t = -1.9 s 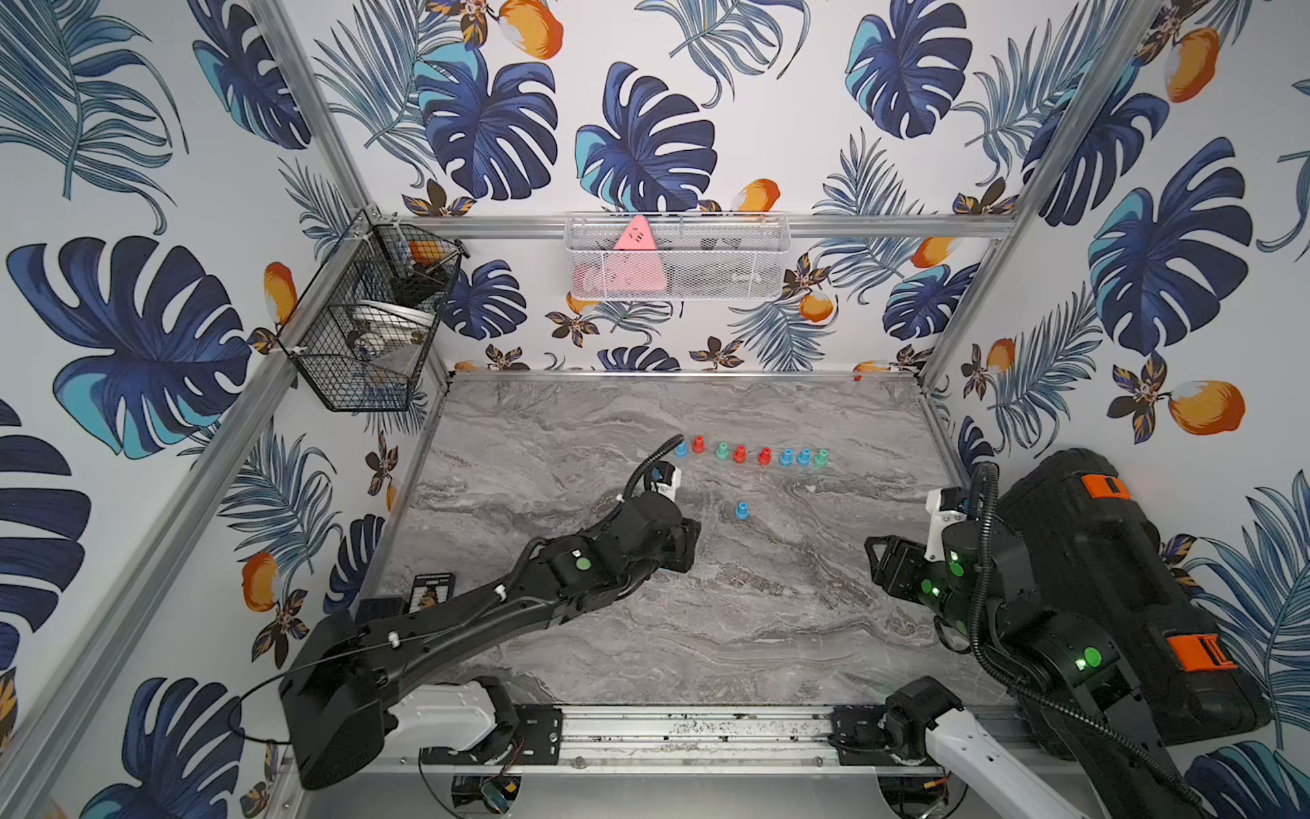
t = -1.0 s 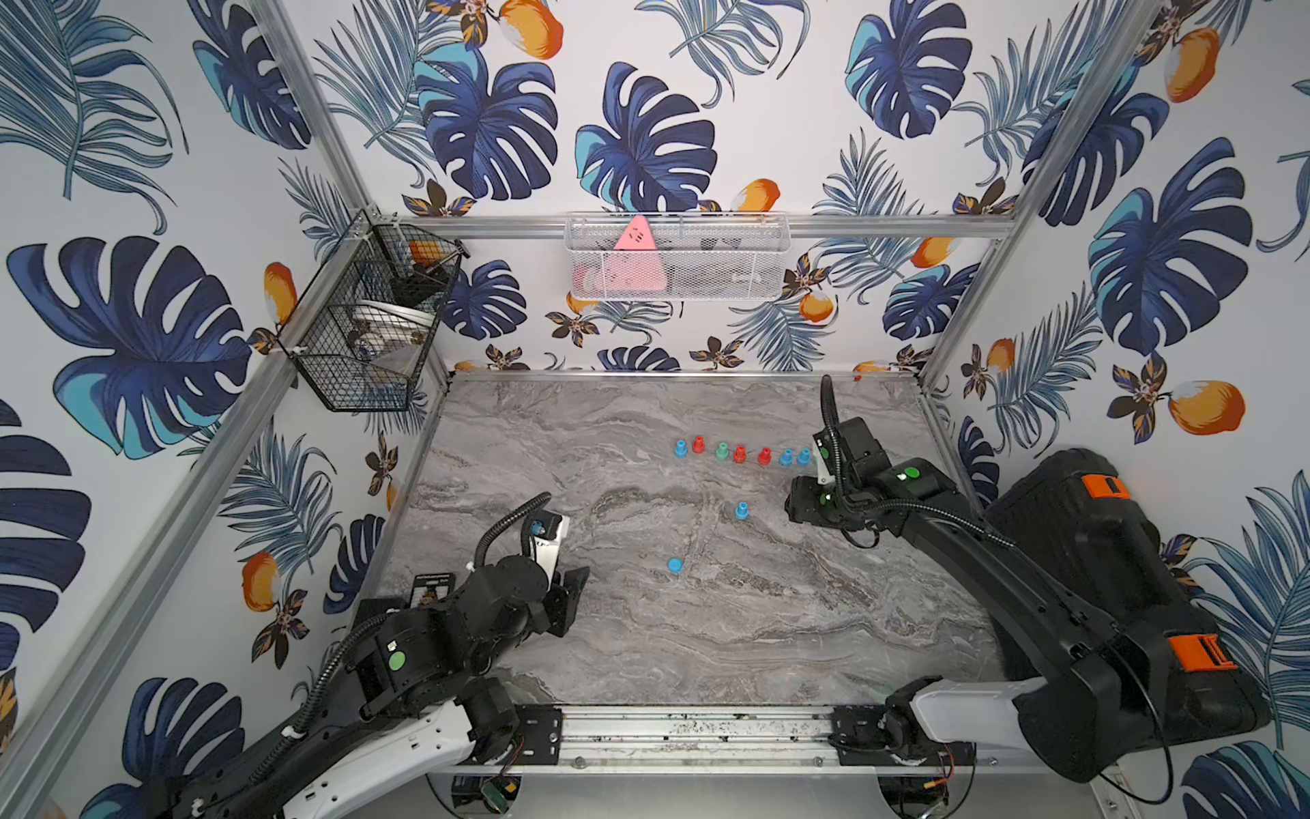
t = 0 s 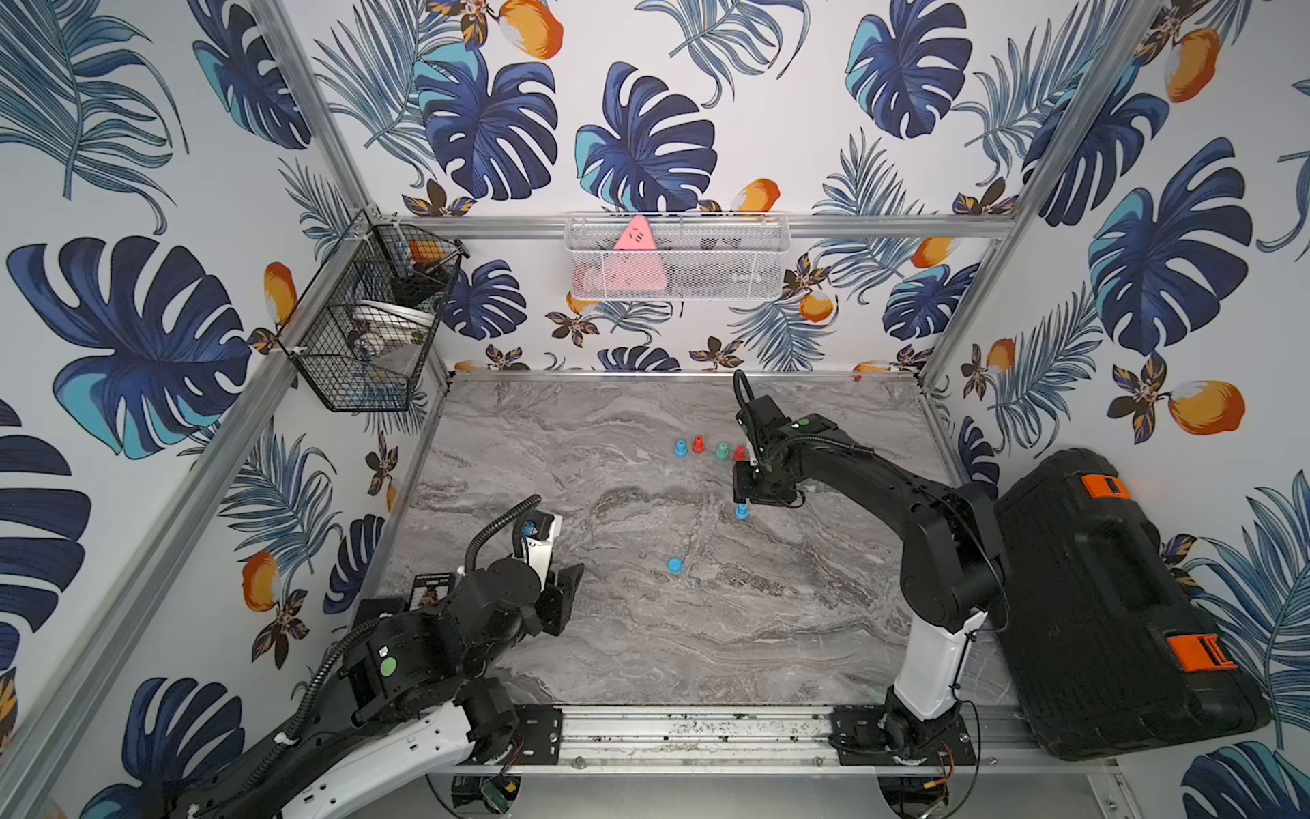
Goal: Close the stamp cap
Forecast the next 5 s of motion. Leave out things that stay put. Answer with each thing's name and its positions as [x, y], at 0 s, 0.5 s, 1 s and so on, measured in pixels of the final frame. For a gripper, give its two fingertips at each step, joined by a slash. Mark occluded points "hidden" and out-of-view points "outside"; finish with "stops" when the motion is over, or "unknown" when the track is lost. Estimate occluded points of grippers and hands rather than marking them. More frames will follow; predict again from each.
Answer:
robot's right gripper: [735, 499]/[762, 500] [735, 502]/[759, 503] [734, 506]/[755, 506] [738, 501]/[752, 501] [734, 507]/[745, 507] [731, 503]/[740, 502] [713, 516]/[722, 514] [695, 526]/[704, 523] [672, 556]/[681, 553] stops

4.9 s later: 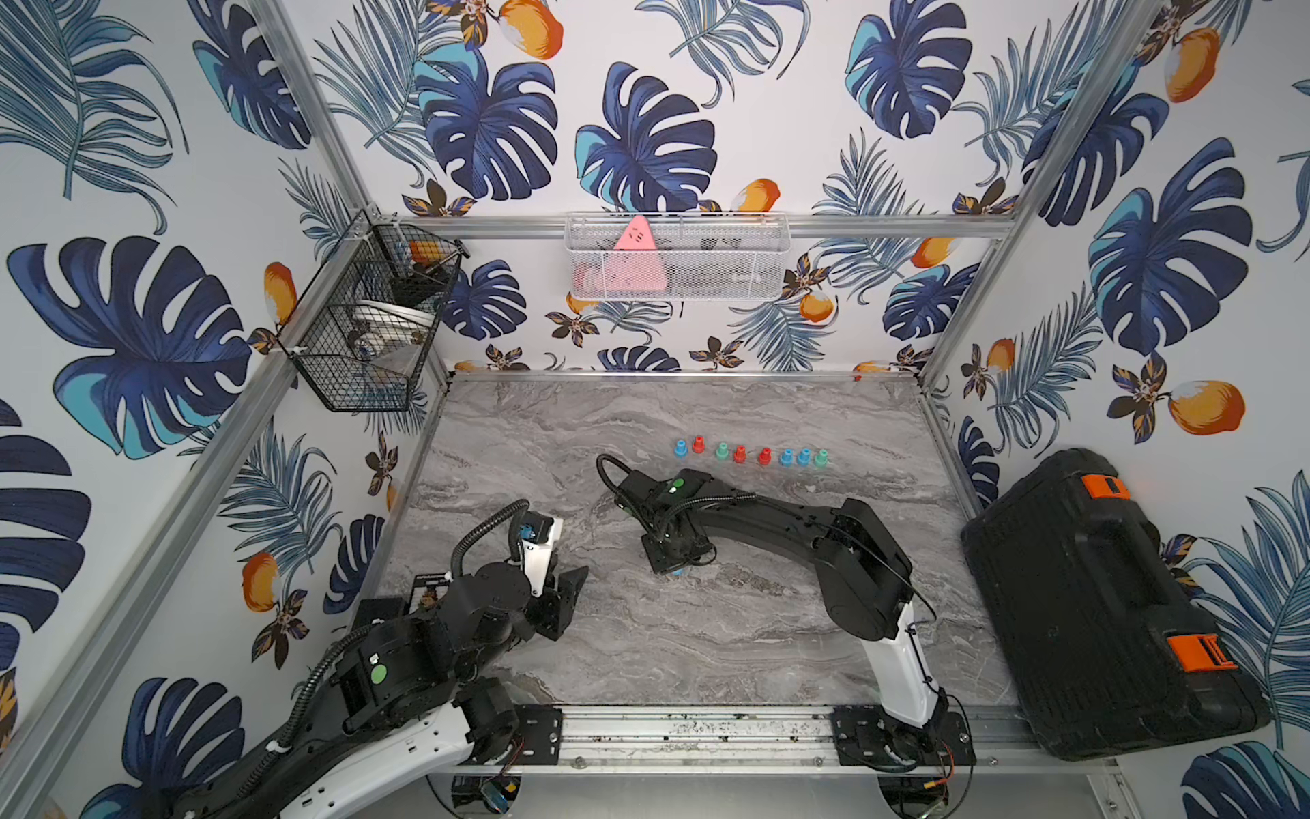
small blue stamp: hidden hidden hidden hidden hidden hidden [790, 524] [788, 507] [786, 489] stops
round blue stamp cap: [675, 565] [675, 565] [675, 565] hidden hidden hidden [790, 530] [788, 512] [786, 493] stops
robot's right gripper: [670, 563]/[679, 559] [671, 558]/[679, 555] [672, 560]/[680, 557] [672, 562]/[681, 559] [682, 558]/[691, 556] [746, 533]/[755, 533] [788, 520]/[796, 521] [787, 501]/[796, 502] [782, 487]/[790, 488] [777, 481]/[791, 483] [770, 472]/[791, 475]

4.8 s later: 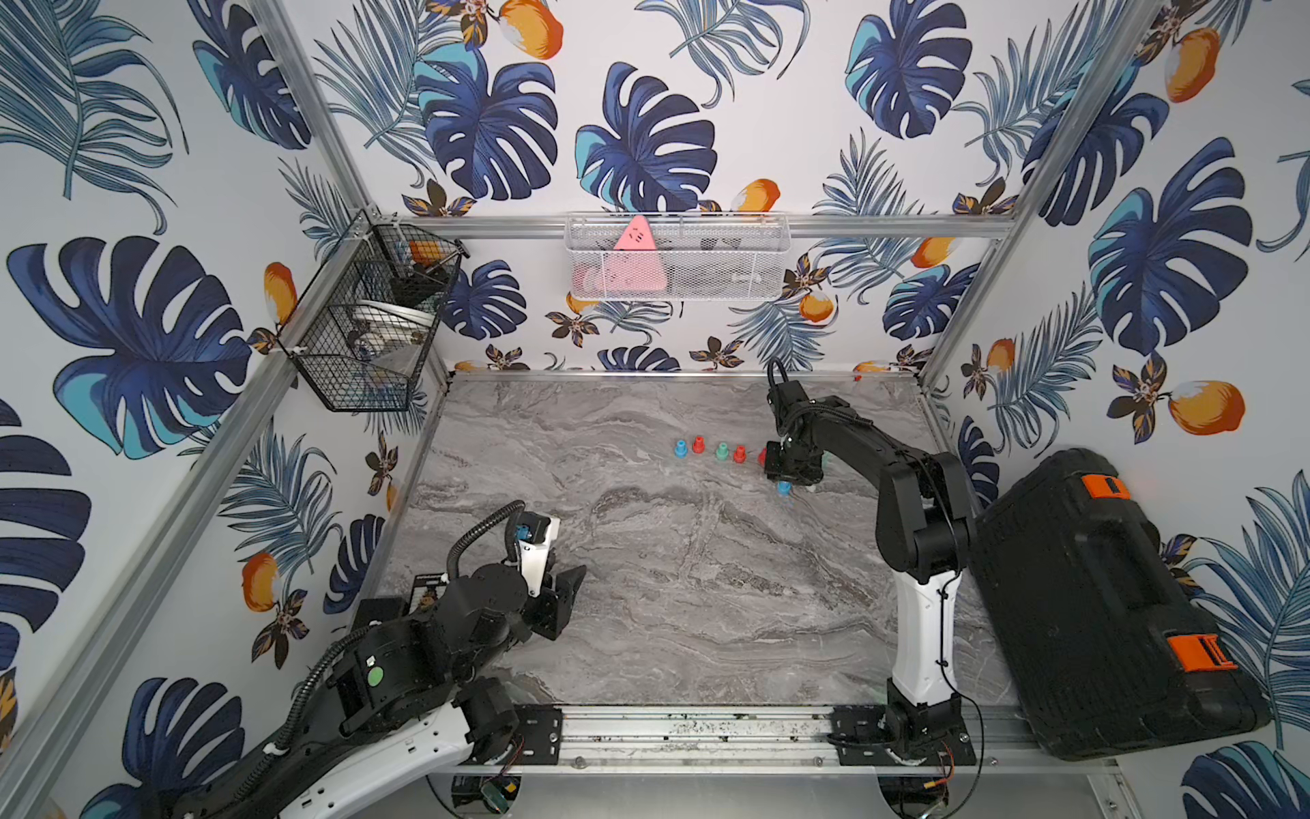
robot's left gripper: [557, 558]/[586, 570] [555, 557]/[585, 569] [533, 546]/[581, 559] [522, 525]/[585, 536] [531, 514]/[590, 522] [511, 508]/[564, 509] [510, 502]/[560, 500] [517, 493]/[566, 495] stops
robot's right gripper: [773, 479]/[793, 482] [775, 466]/[805, 472] [804, 482]/[844, 492] [808, 514]/[859, 526] [830, 526]/[886, 535] [848, 530]/[904, 545] [856, 524]/[912, 541] [842, 505]/[896, 517] [837, 488]/[891, 499] [857, 478]/[909, 494] [854, 485]/[903, 501]

